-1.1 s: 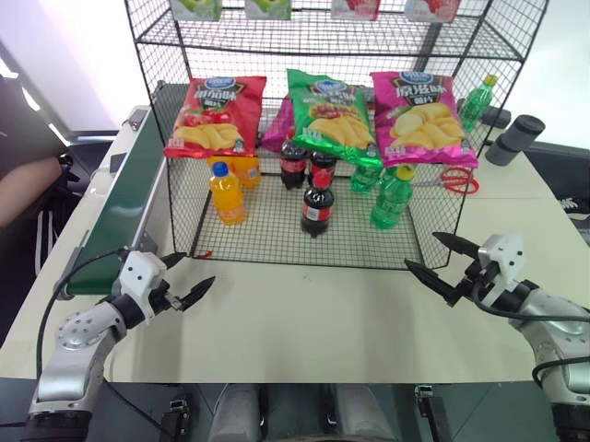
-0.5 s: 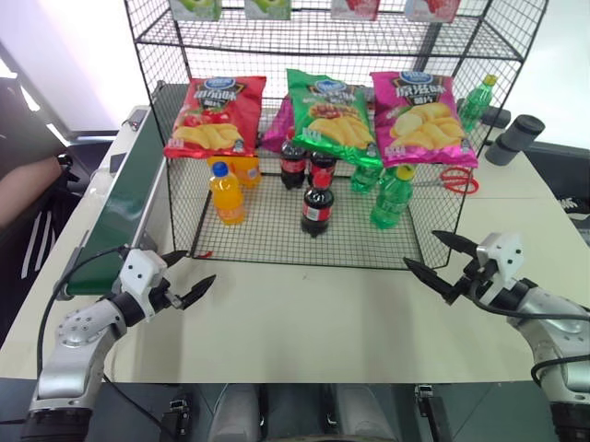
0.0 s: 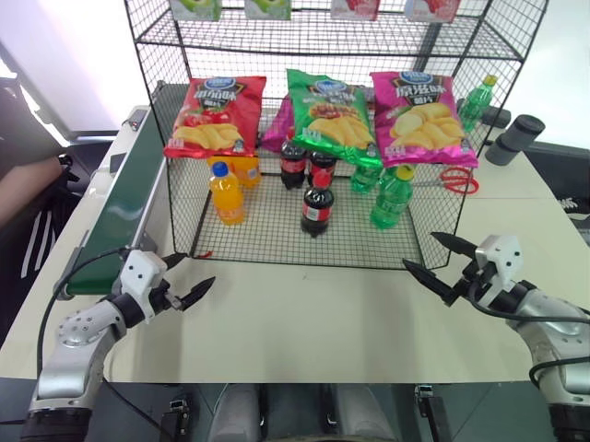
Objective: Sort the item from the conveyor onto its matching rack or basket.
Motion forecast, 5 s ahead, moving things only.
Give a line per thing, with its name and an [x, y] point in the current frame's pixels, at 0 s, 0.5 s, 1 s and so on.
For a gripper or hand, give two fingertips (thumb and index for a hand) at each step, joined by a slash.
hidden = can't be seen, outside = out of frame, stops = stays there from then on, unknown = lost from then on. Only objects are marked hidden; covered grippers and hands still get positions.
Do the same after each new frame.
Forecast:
red-capped cola bottle: [317, 206] [317, 206] [253, 183] [173, 155] [93, 126] [141, 68] [160, 81] [150, 96] [136, 122] [120, 151] [104, 182]
left gripper: [187, 253]/[216, 277] [188, 252]/[217, 275] [189, 251]/[217, 274] [190, 249]/[218, 273] [192, 248]/[219, 272] [191, 247]/[218, 270] [147, 215]/[183, 230] [88, 222]/[132, 223] [87, 219]/[132, 220] stops
right gripper: [430, 232]/[402, 259] [430, 232]/[402, 258] [428, 231]/[400, 257] [427, 230]/[398, 257] [425, 229]/[396, 256] [423, 228]/[395, 255] [412, 226]/[384, 251] [380, 219]/[351, 246] [350, 229]/[326, 261] [323, 239]/[302, 278] [301, 248]/[283, 292]
human hand: outside [103, 219]/[94, 250] [161, 168]/[175, 182] [102, 123]/[123, 120] [42, 78]/[70, 57] [119, 44]/[134, 35] [118, 41]/[155, 29] outside outside outside outside

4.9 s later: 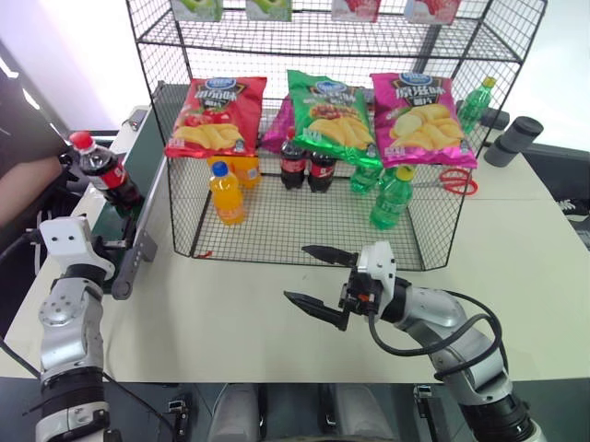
red-capped cola bottle: [108, 174] [88, 215] [76, 183] [249, 230] [282, 237] [304, 239] [322, 214] [310, 205] stops
left gripper: [86, 214]/[132, 215] [83, 219]/[124, 219] [85, 192]/[120, 193] [249, 230]/[273, 255] [281, 236]/[297, 269] [299, 235]/[317, 278] [229, 232]/[254, 258] [214, 223]/[244, 246] [220, 224]/[249, 247] [210, 227]/[239, 249] [194, 231]/[224, 253]
right gripper: [301, 248]/[283, 292] [301, 248]/[283, 292] [305, 242]/[286, 285] [310, 221]/[289, 261] [309, 226]/[289, 261] [311, 227]/[290, 257] [330, 205]/[307, 223] [321, 199]/[298, 211] [332, 197]/[303, 212] [375, 212]/[346, 235] [419, 231]/[391, 258]

